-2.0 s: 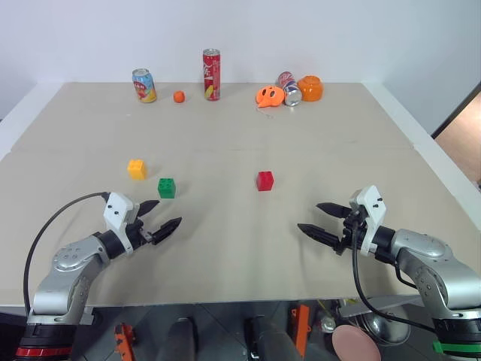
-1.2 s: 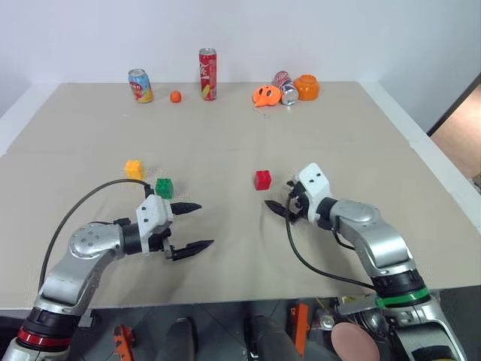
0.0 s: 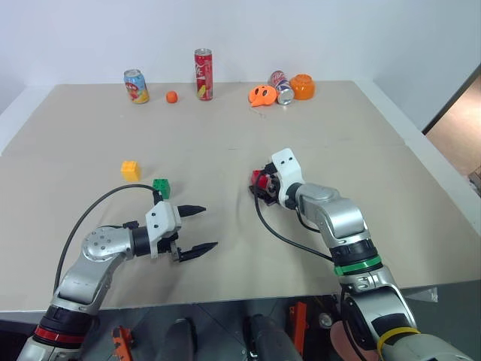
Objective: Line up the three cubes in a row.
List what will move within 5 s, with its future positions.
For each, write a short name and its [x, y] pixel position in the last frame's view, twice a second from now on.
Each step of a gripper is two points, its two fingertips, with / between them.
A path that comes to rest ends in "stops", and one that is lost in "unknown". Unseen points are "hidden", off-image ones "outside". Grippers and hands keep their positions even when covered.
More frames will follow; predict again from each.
red cube: [259, 179] [261, 183] [262, 211] [252, 218] [256, 223] [254, 222] [253, 223] [258, 223] [253, 222] stops
left gripper: [207, 209]/[218, 242] [202, 209]/[214, 242] [193, 208]/[203, 242] [180, 216]/[192, 252] [177, 214]/[189, 251] [180, 211]/[193, 247] [147, 199]/[171, 220] [139, 203]/[168, 213] [144, 185]/[177, 189] [142, 187]/[174, 191] [141, 182]/[172, 185]
right gripper: [268, 173]/[249, 187] [268, 179]/[257, 189] [268, 205]/[261, 220] [256, 210]/[253, 228] [260, 214]/[258, 232] [256, 211]/[260, 241] [276, 167]/[277, 196] [240, 152]/[234, 181] [236, 155]/[228, 184] stops

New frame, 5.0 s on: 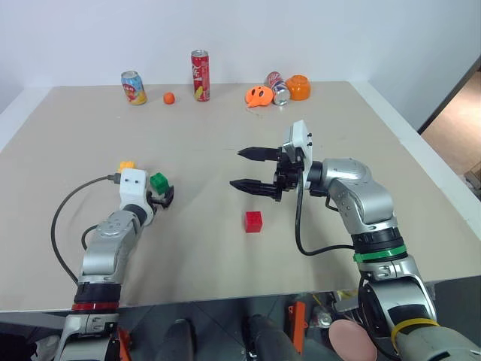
green cube: [159, 183] [157, 182] [163, 178] [180, 204] [204, 219] [207, 220] [209, 219] [209, 220] [209, 221] [202, 223] [201, 223]
yellow cube: [128, 171] [128, 171] hidden [130, 170] [128, 171] [128, 171] [128, 171] [129, 171] [129, 171] [121, 174] [118, 174]
left gripper: [140, 182]/[173, 186] [151, 180]/[168, 182] [159, 176]/[177, 181] [178, 201]/[194, 212] [203, 212]/[215, 231] [206, 212]/[217, 231] [207, 212]/[218, 230] [211, 212]/[219, 233] [216, 211]/[219, 238] [211, 211]/[211, 241] [177, 210]/[178, 239]
right gripper: [238, 153]/[229, 183] [238, 153]/[230, 182] [235, 156]/[229, 186] [252, 175]/[250, 208] [273, 197]/[274, 234] [277, 202]/[278, 237] [280, 205]/[280, 239] [278, 202]/[279, 237] [277, 199]/[277, 233] [274, 194]/[274, 228] [268, 188]/[269, 222]

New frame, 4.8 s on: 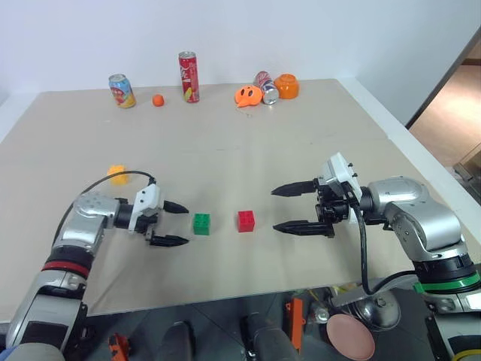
yellow cube: [118, 174] [118, 174] [122, 173] [122, 173] [122, 173] [126, 172] [130, 170] [144, 177] [162, 191] [171, 219] [177, 218]
left gripper: [189, 211]/[189, 241] [153, 208]/[156, 237] [123, 182]/[152, 194] [101, 186]/[135, 188] [105, 184]/[138, 185] [110, 179]/[144, 179] [119, 174]/[141, 175] [138, 177]/[153, 183] [158, 189]/[170, 201] [168, 213]/[175, 229] [174, 212]/[180, 229]
right gripper: [271, 193]/[272, 227] [262, 178]/[262, 211] [230, 150]/[220, 180] [222, 154]/[213, 185] [223, 155]/[214, 185] [226, 155]/[215, 185] [227, 154]/[217, 185] [232, 159]/[223, 189] [238, 161]/[229, 191] [241, 162]/[232, 193] [243, 162]/[233, 192]

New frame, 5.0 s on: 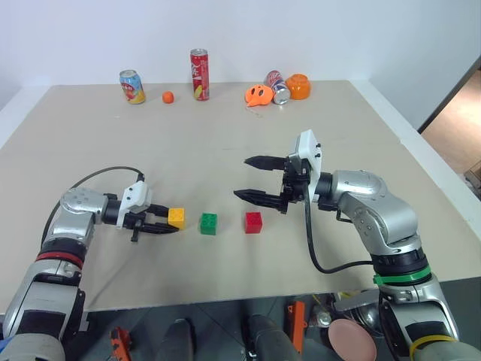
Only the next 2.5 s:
yellow cube: [177, 218] [171, 221] [169, 224] stops
left gripper: [174, 212]/[180, 229] [169, 215]/[175, 233] [168, 216]/[172, 238] [165, 213]/[166, 242] [142, 206]/[152, 229] [109, 196]/[136, 205]
right gripper: [243, 162]/[233, 192] [244, 162]/[234, 193] [244, 162]/[234, 193] [244, 162]/[234, 193] [262, 165]/[248, 189] [292, 170]/[270, 183]

